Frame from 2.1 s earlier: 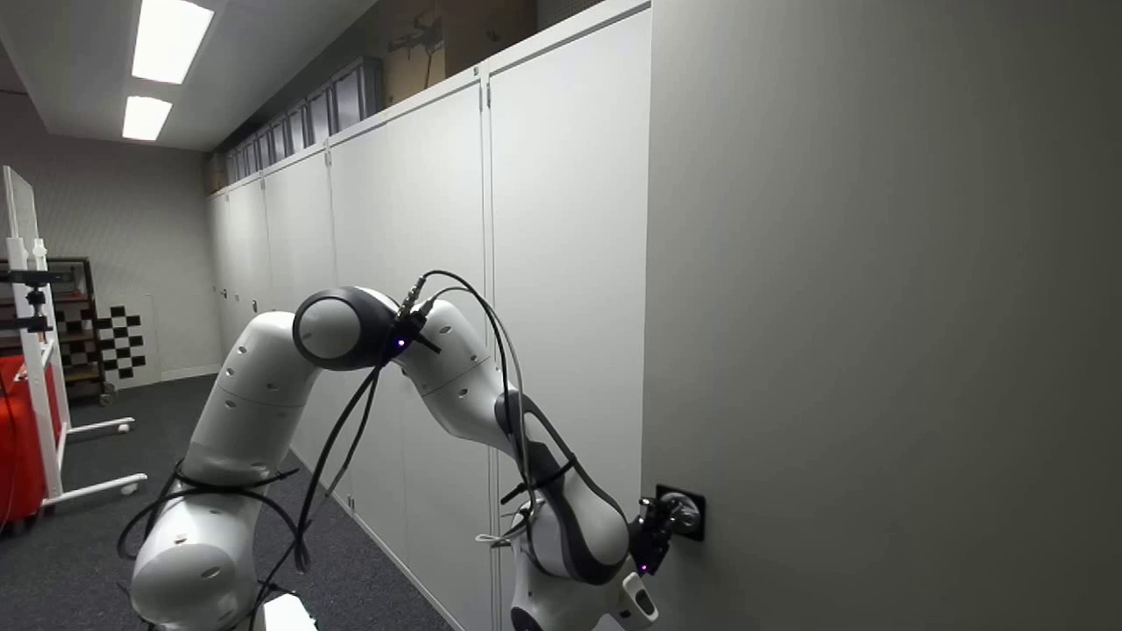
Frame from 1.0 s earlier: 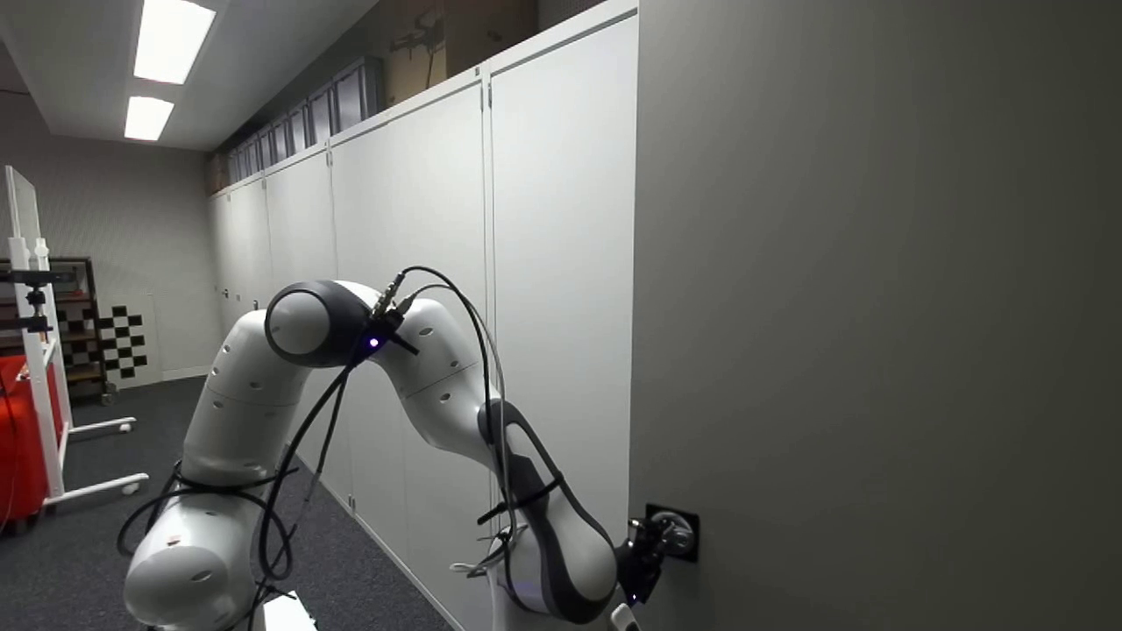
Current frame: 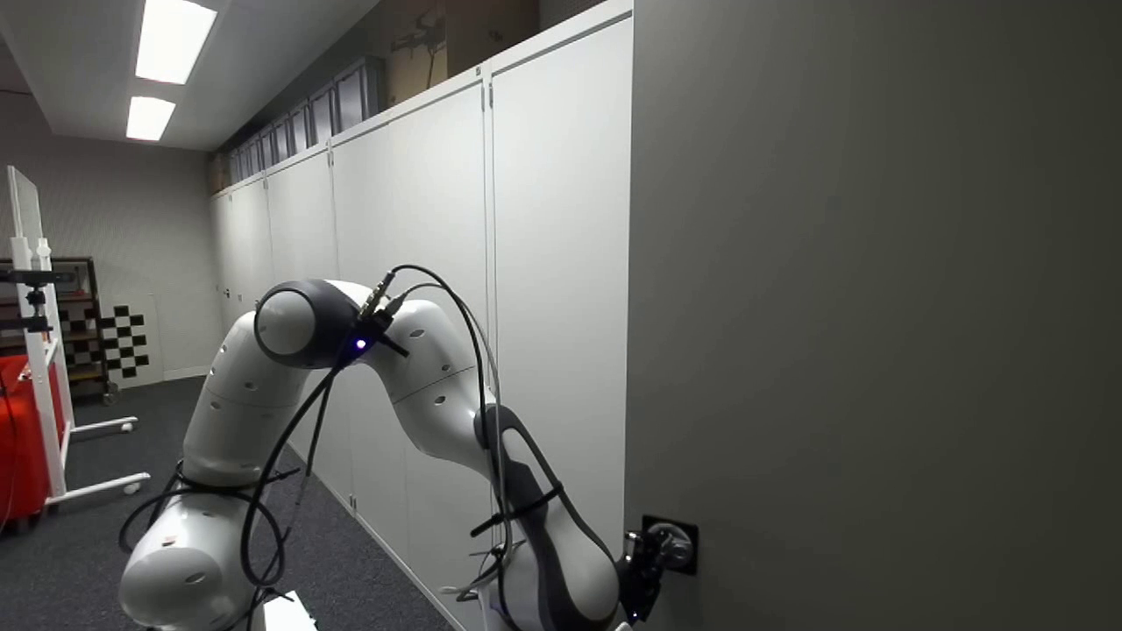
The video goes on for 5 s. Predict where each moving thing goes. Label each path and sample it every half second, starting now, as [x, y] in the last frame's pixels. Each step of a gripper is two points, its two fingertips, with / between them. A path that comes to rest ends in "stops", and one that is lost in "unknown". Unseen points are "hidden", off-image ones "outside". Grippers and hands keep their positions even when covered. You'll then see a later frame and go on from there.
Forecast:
gripper: [665, 554]/[665, 537] [665, 560]/[665, 543] [665, 566]/[664, 548] [664, 577]/[663, 558] [663, 587]/[662, 568] [663, 594]/[662, 574] [664, 605]/[662, 584] [665, 618]/[664, 596] [666, 624]/[664, 602] outside/[682, 599] outside/[677, 599]

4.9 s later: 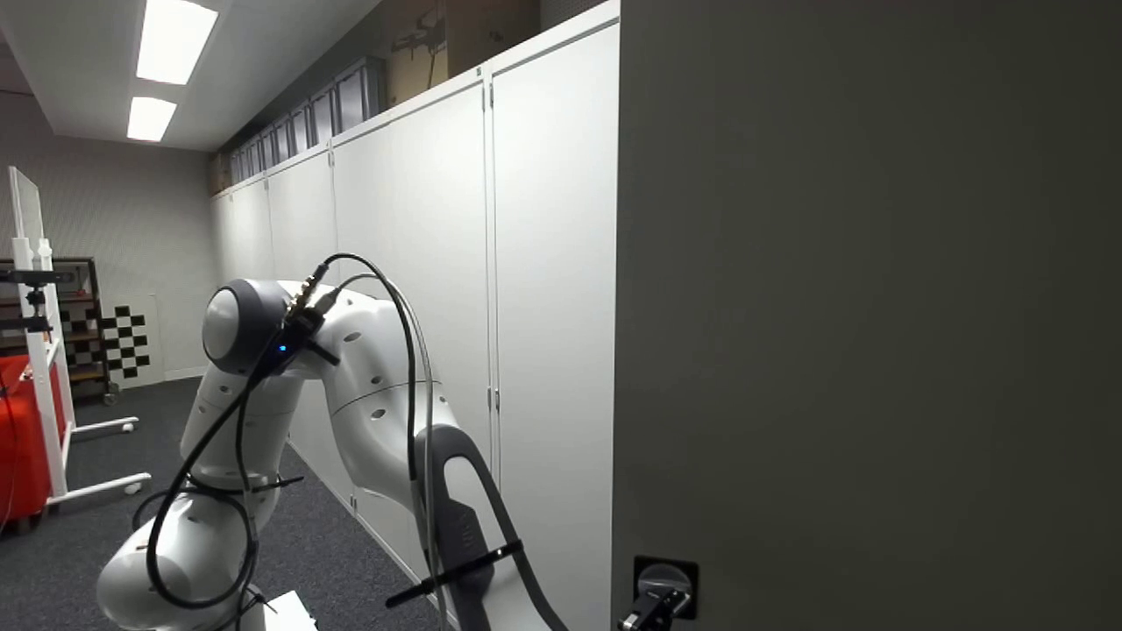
gripper: outside/[682, 599] outside/[651, 606] outside/[607, 629] outside/[570, 629] outside/[538, 616] outside/[513, 600] [549, 610]/[496, 574] [540, 565]/[487, 540] [532, 539]/[480, 521] [535, 514]/[487, 499] [548, 500]/[507, 485]

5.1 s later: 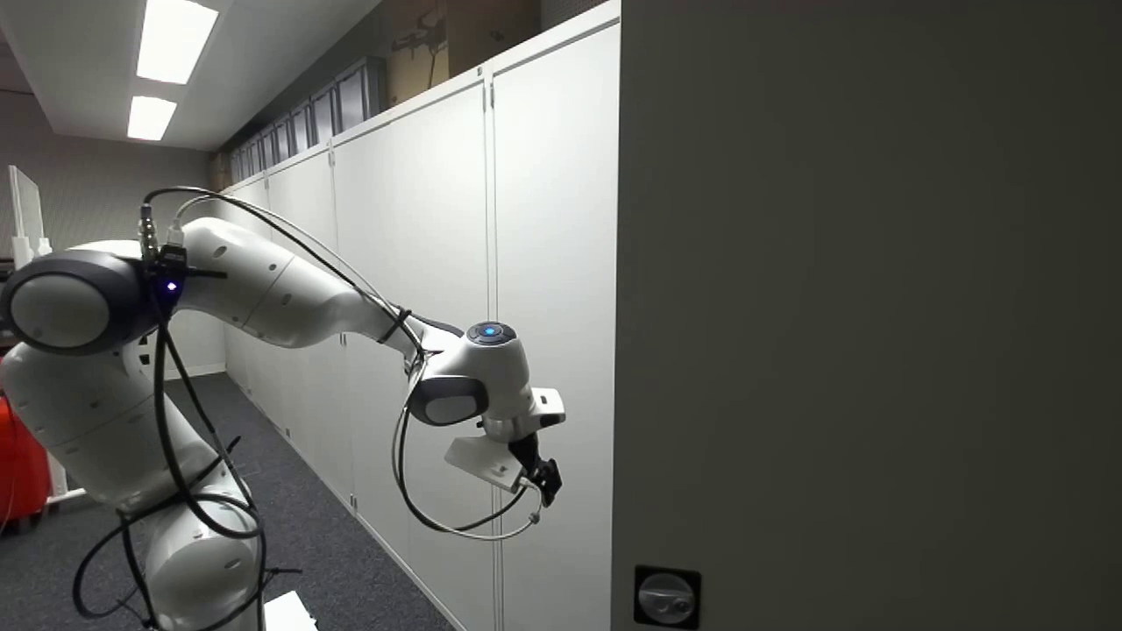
gripper: [548, 502]/[510, 485] [557, 504]/[526, 483] [575, 502]/[549, 480] [593, 504]/[573, 480] [620, 509]/[607, 480] [657, 483]/[645, 455] [646, 458]/[634, 439] [635, 457]/[627, 440] [642, 468]/[639, 448] [651, 482]/[652, 460] [658, 498]/[662, 475]

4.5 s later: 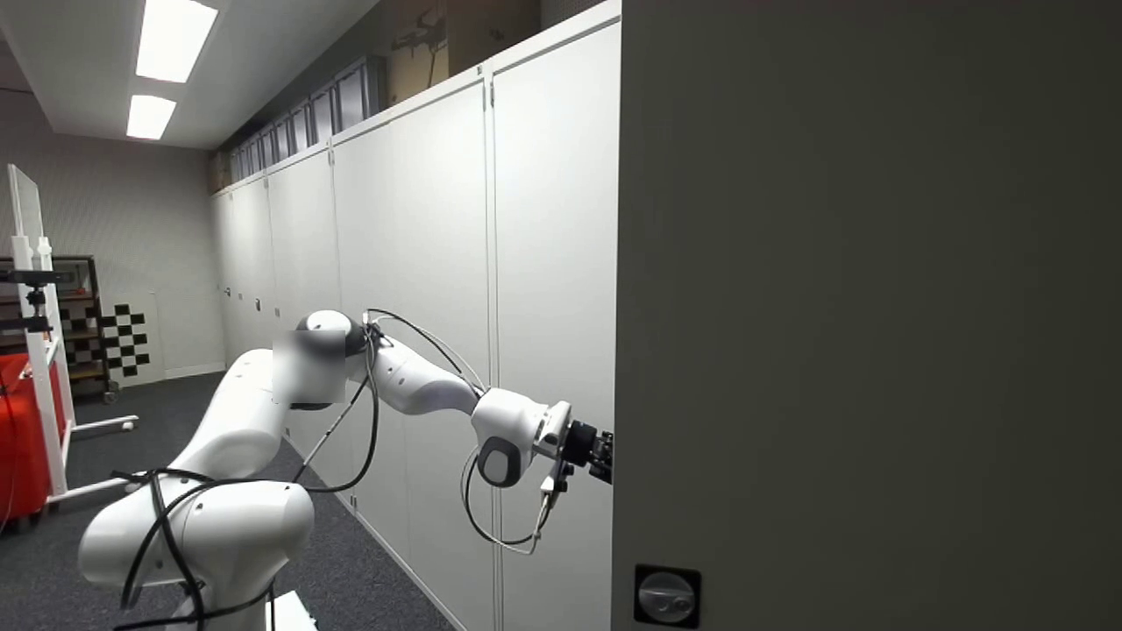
gripper: [650, 481]/[651, 459] [657, 497]/[661, 474] [658, 501]/[664, 476] [659, 497]/[665, 472] [659, 490]/[664, 465] [657, 498]/[663, 472] [654, 516]/[665, 488] [660, 533]/[672, 507] [672, 530]/[677, 521] [680, 550]/[681, 550] [685, 575]/[685, 575]

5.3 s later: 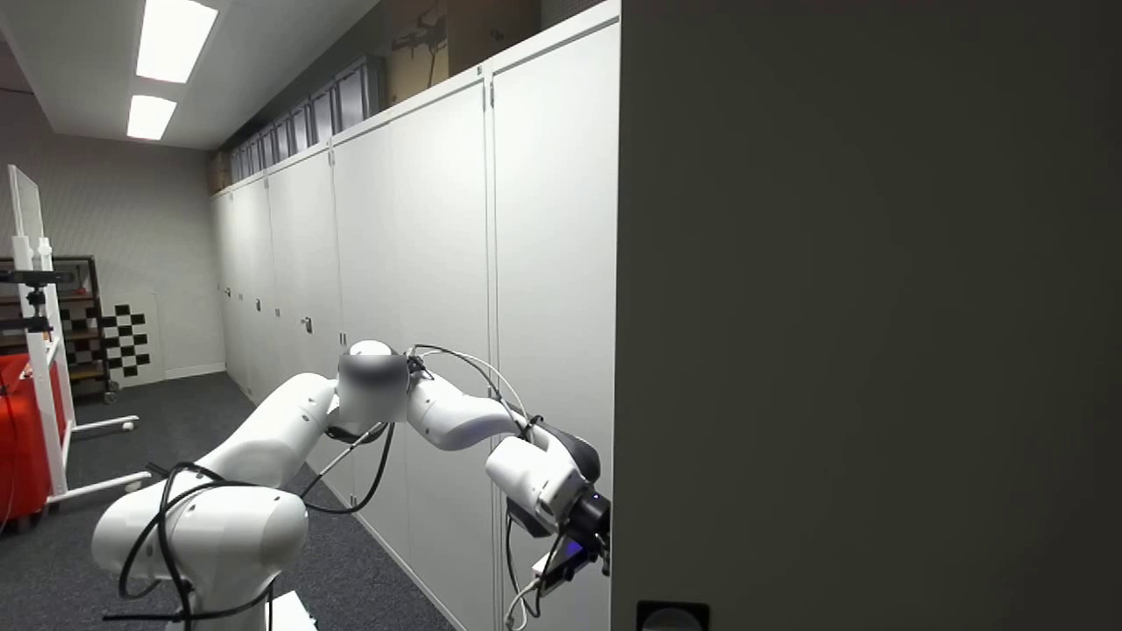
grey cabinet door: [868, 315] [869, 315] [871, 315] [873, 315] [875, 315] [879, 315] [885, 315] [896, 316] [907, 317] [918, 317] [933, 319]
gripper: [687, 586]/[687, 586] [688, 611]/[688, 610] [690, 628]/[690, 628] outside outside outside outside outside outside outside outside

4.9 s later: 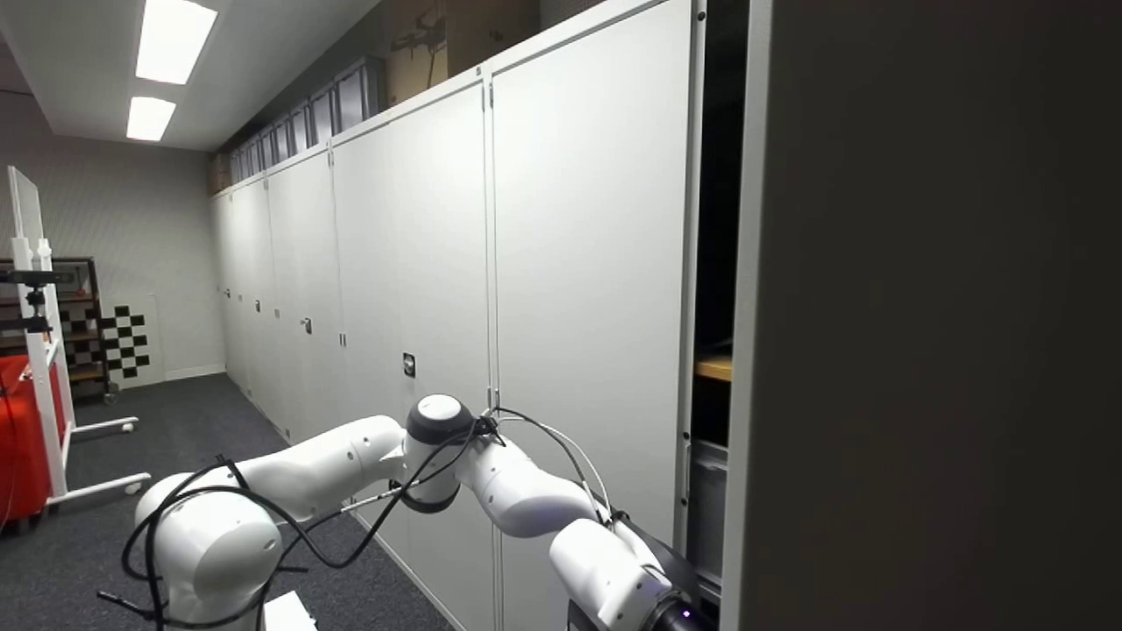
grey cabinet door: [929, 319] [960, 321] [1035, 334] hidden hidden hidden hidden hidden hidden hidden hidden

